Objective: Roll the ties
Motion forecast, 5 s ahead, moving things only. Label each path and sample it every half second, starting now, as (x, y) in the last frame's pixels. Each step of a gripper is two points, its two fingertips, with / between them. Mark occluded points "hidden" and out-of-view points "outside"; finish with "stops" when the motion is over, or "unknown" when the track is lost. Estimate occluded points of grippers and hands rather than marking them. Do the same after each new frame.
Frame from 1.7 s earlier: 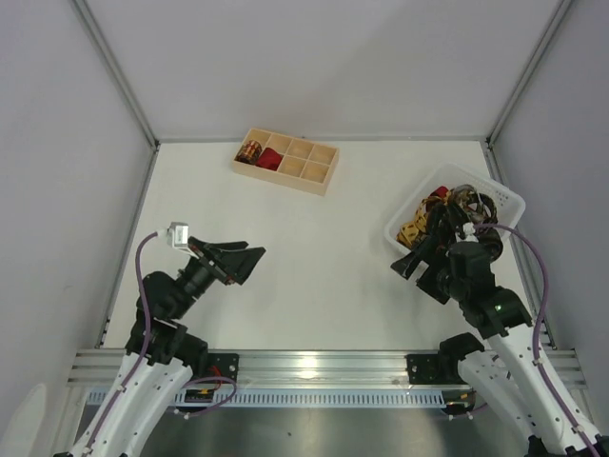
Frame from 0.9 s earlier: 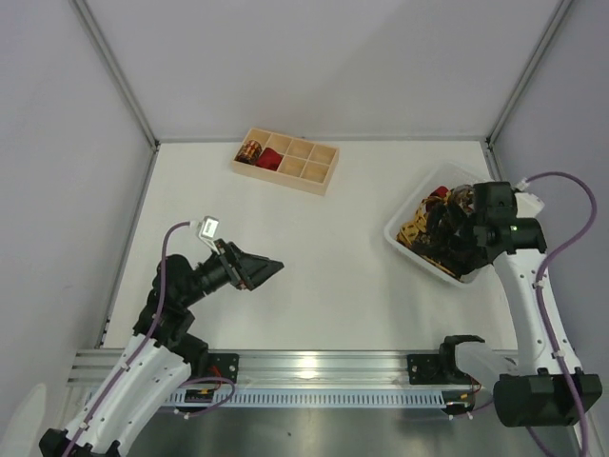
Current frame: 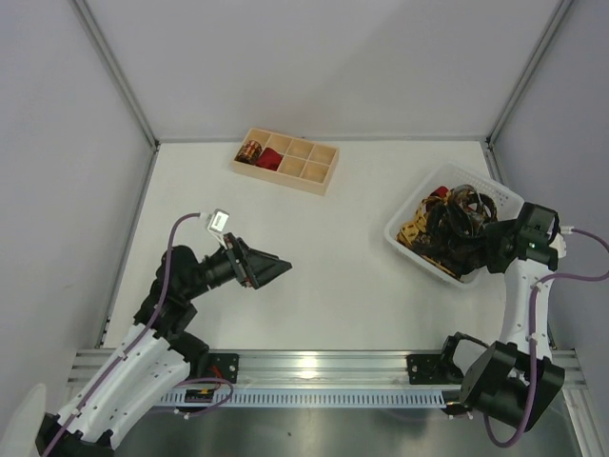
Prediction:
dark patterned tie: (453, 233) (454, 221) (429, 205) (365, 180) (339, 170) (332, 182) (330, 193) (336, 193) (344, 198) (341, 202) (329, 198)
robot's left gripper: (278, 257)/(291, 263) (280, 258)/(293, 262) (276, 252)/(290, 257) (260, 241)/(271, 249) (267, 243)/(274, 253) (287, 219)/(302, 229) (298, 196)/(330, 215) (303, 181)/(337, 198) (310, 180)/(330, 191) (303, 192)/(303, 192) (283, 198)/(283, 198)
robot's right gripper: (485, 233)/(488, 257) (484, 236)/(485, 240) (438, 151)/(438, 151) (364, 132)/(364, 132) (329, 117)/(329, 117) (325, 128)/(325, 128) (327, 148)/(327, 148) (329, 147)/(329, 147) (343, 150)/(343, 150) (346, 165)/(346, 165) (342, 172)/(343, 172)

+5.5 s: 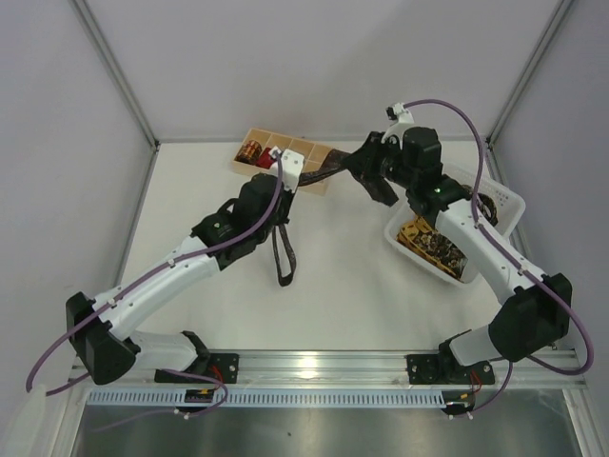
dark patterned tie: (324, 186) (289, 248) (279, 267) (279, 270) (279, 270) (280, 272) (278, 276) (272, 284) (289, 280) (310, 283) (325, 304)
robot's left gripper: (282, 192)/(282, 192) (256, 219)/(256, 219) (256, 238)/(256, 238) (259, 244)/(259, 244) (259, 245)/(259, 245) (264, 246)/(264, 246) (270, 249)/(270, 249) (273, 254)/(273, 254) (274, 253)/(274, 253) (285, 286)/(285, 286) (292, 312)/(294, 312)
robot's right gripper: (345, 160)/(347, 160) (342, 247)/(352, 250) (333, 232)/(339, 234) (305, 248)/(312, 249) (308, 248)/(315, 249) (312, 249)/(331, 251) (300, 286)/(316, 266) (275, 299)/(292, 270) (292, 265)/(295, 262) (327, 270)/(328, 269) (335, 294)/(336, 294)

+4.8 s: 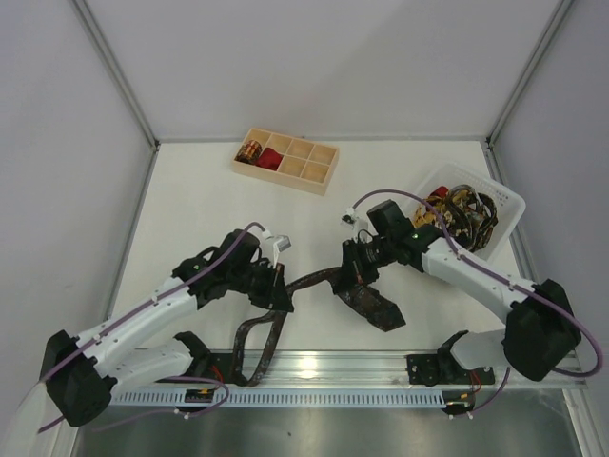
dark patterned tie: (317, 302) (344, 309) stops
white plastic basket of ties: (455, 224) (455, 224) (467, 219) (474, 216) (472, 211) (449, 185) (444, 176) stops
robot's left gripper: (291, 308)/(292, 308) (283, 305)/(301, 308) (270, 268)/(296, 276) (272, 267)/(296, 275) (274, 267)/(297, 276) (270, 267)/(294, 275) (226, 238)/(252, 245) (153, 232)/(174, 243) (157, 231)/(180, 239) stops
robot's right gripper: (334, 291)/(335, 291) (333, 291)/(347, 291) (369, 233)/(387, 236) (418, 202)/(429, 207) (437, 207)/(441, 209) (421, 166)/(429, 169) (349, 188)/(374, 186) (265, 331)/(276, 316) (246, 375)/(256, 358) (241, 383)/(249, 369) (247, 360)/(247, 360)

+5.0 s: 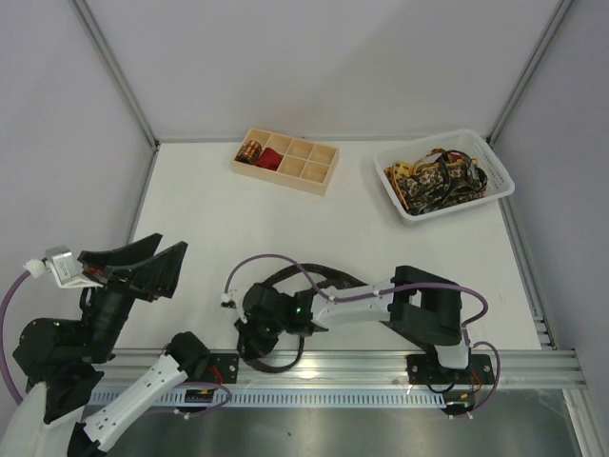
dark patterned tie: (344, 306) (349, 296) (352, 297) (339, 300) (333, 296) (333, 293) (334, 286) (334, 278) (328, 272) stops
robot's left gripper: (158, 233)/(182, 240) (161, 231)/(187, 238) (158, 229)/(185, 235) (153, 228)/(181, 232) (177, 224)/(206, 226) (244, 236)/(273, 236) (268, 256)/(296, 256) (262, 259)/(291, 259) (280, 238)/(282, 238) (286, 248)/(286, 248) (288, 252)/(288, 252)
robot's right gripper: (247, 356)/(247, 356) (237, 303)/(237, 303) (248, 304)/(248, 304) (227, 268)/(227, 268) (242, 261)/(257, 259) (338, 278)/(347, 278) (365, 333)/(368, 334) (381, 290)/(384, 292) (341, 294)/(341, 294) (295, 289)/(295, 289) (283, 277)/(283, 277)

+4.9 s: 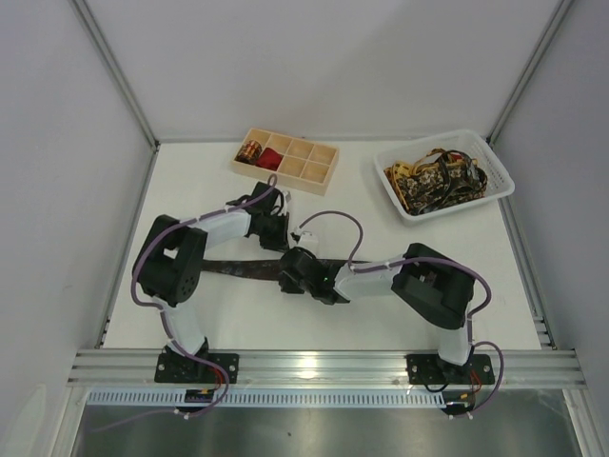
dark patterned tie: (328, 271) (328, 267) (331, 270) (333, 270) (333, 270) (333, 270) (342, 267) (353, 267) (357, 268) stops
robot's left gripper: (288, 252)/(288, 252) (288, 253)/(288, 253) (284, 258)/(284, 258) (276, 244)/(278, 244) (231, 242)/(231, 242) (209, 254)/(209, 254) (207, 246)/(207, 246) (220, 247)/(220, 247) (228, 255)/(228, 255) stops
robot's right gripper: (282, 280)/(282, 280) (294, 282)/(294, 282) (292, 272)/(292, 272) (289, 288)/(289, 288) (312, 249)/(312, 249) (335, 253)/(335, 253) (354, 262)/(354, 262) (364, 263)/(364, 263) (296, 244)/(296, 244) (248, 260)/(248, 260) (238, 257)/(238, 257)

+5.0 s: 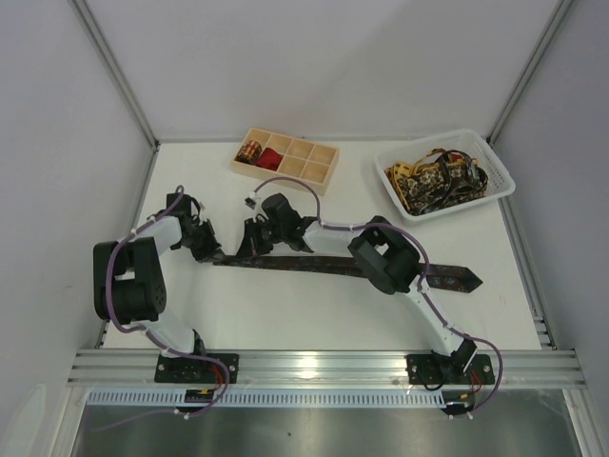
robot's left gripper: (225, 259)/(225, 259) (224, 260)/(224, 260) (210, 250)/(219, 246) (213, 260)/(222, 255) (215, 266)/(225, 260) (217, 263)/(225, 259) (219, 259)/(220, 259) (227, 254)/(227, 254) (240, 254)/(240, 253) (247, 259)/(247, 258) (247, 258)/(248, 258)
robot's right gripper: (238, 258)/(238, 258) (239, 260)/(239, 260) (243, 260)/(243, 260) (244, 261)/(244, 261) (244, 261)/(244, 261) (244, 261)/(244, 261) (242, 263)/(242, 263) (240, 265)/(240, 265) (241, 265)/(241, 265) (242, 267)/(242, 267) (255, 263)/(255, 263)

